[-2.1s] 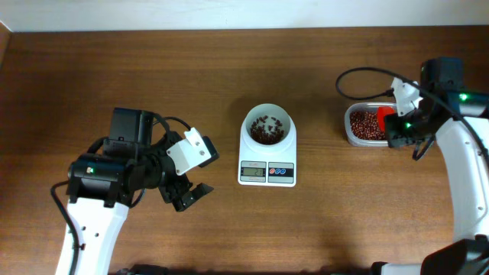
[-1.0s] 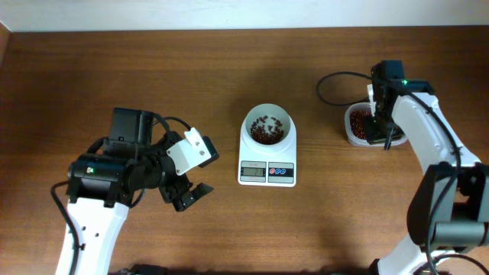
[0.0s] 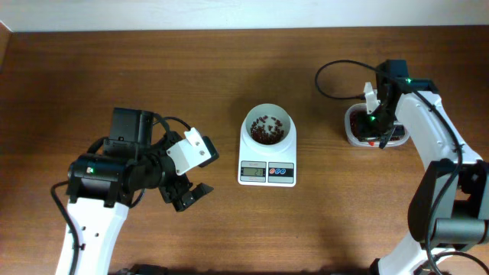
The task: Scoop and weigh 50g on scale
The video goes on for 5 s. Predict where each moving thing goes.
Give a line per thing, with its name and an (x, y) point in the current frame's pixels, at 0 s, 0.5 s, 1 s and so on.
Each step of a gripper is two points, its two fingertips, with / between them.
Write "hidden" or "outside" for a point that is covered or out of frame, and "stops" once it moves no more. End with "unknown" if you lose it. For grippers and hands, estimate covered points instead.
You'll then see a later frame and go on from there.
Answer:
red measuring scoop: (370, 131) (370, 131) (370, 131) (370, 131) (369, 131) (375, 132) (385, 134) (393, 133) (399, 130) (405, 128) (410, 126)
robot's right gripper: (365, 138)/(366, 138) (365, 139)/(365, 139) (364, 139)/(365, 139) (364, 139)/(364, 139) (363, 139)/(363, 139) (370, 141)/(370, 141) (388, 144)/(388, 144) (396, 142)/(396, 142) (402, 137)/(402, 137) (401, 139)/(401, 139) (416, 136)/(416, 136)

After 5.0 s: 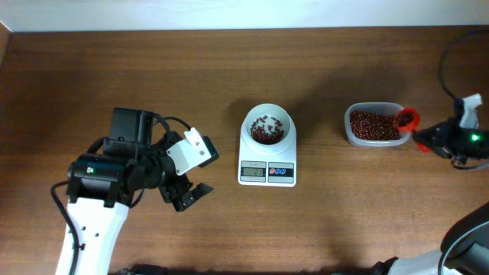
red measuring scoop: (410, 126) (398, 120) (361, 115) (315, 112) (297, 114) (292, 115) (289, 115) (286, 115) (287, 115) (289, 116) (290, 119)
robot's right gripper: (414, 136)/(414, 136) (412, 134)/(412, 134) (363, 127)/(363, 127) (326, 123)/(326, 123) (305, 126)/(305, 125) (299, 127)/(299, 127) (297, 127)/(298, 127) (296, 126)/(296, 126) (296, 124)/(296, 124) (298, 126)/(298, 126) (302, 127)/(302, 127)

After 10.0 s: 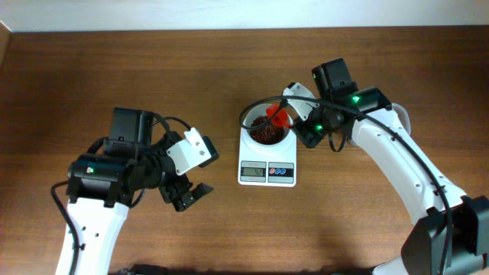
red measuring scoop: (284, 121) (284, 121) (284, 117) (308, 106) (337, 94) (382, 99) (388, 115) (388, 126) (380, 129) (384, 129) (386, 124)
robot's right gripper: (295, 129)/(295, 129) (295, 130)/(295, 130) (296, 125)/(296, 124) (295, 121)/(296, 121) (330, 114)/(330, 114) (403, 117)/(403, 117) (388, 124)/(388, 124) (394, 127)/(394, 127) (379, 136)/(379, 136) (387, 135)/(387, 135) (400, 133)/(400, 133)

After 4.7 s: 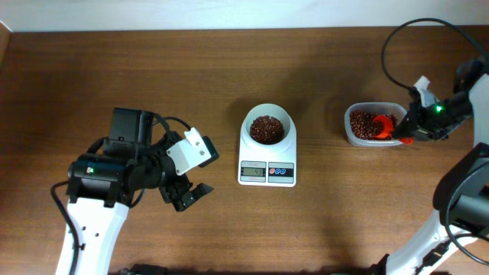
red measuring scoop: (388, 129) (384, 120) (356, 112) (303, 111) (280, 119) (279, 121) (280, 118) (278, 118) (284, 113) (290, 109) (332, 105)
robot's right gripper: (394, 135)/(394, 136) (398, 130)/(398, 131) (367, 117)/(367, 117) (308, 118)/(308, 118) (290, 131)/(290, 131) (287, 123)/(288, 122) (290, 123)/(290, 123) (288, 124)/(288, 123) (287, 128)/(287, 128) (290, 120)/(290, 120) (339, 109)/(339, 109)

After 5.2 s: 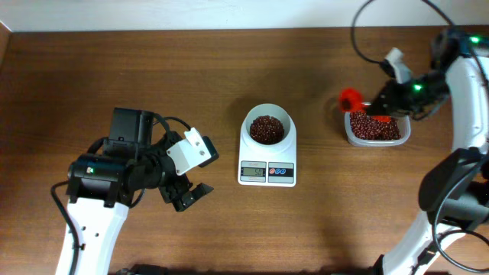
red measuring scoop: (358, 104) (391, 122) (388, 124) hidden (460, 126) (399, 154) (358, 176) (359, 180) (364, 178) (370, 179) (379, 197)
robot's right gripper: (371, 113)/(371, 113) (396, 129)/(396, 129) (394, 120)/(395, 120) (444, 84)/(444, 84) (416, 163)/(416, 163) (358, 178)/(359, 179) (357, 188)/(357, 188) (354, 194)/(365, 202) (357, 191)/(378, 209) (360, 191)/(378, 223) (359, 201)/(370, 237)

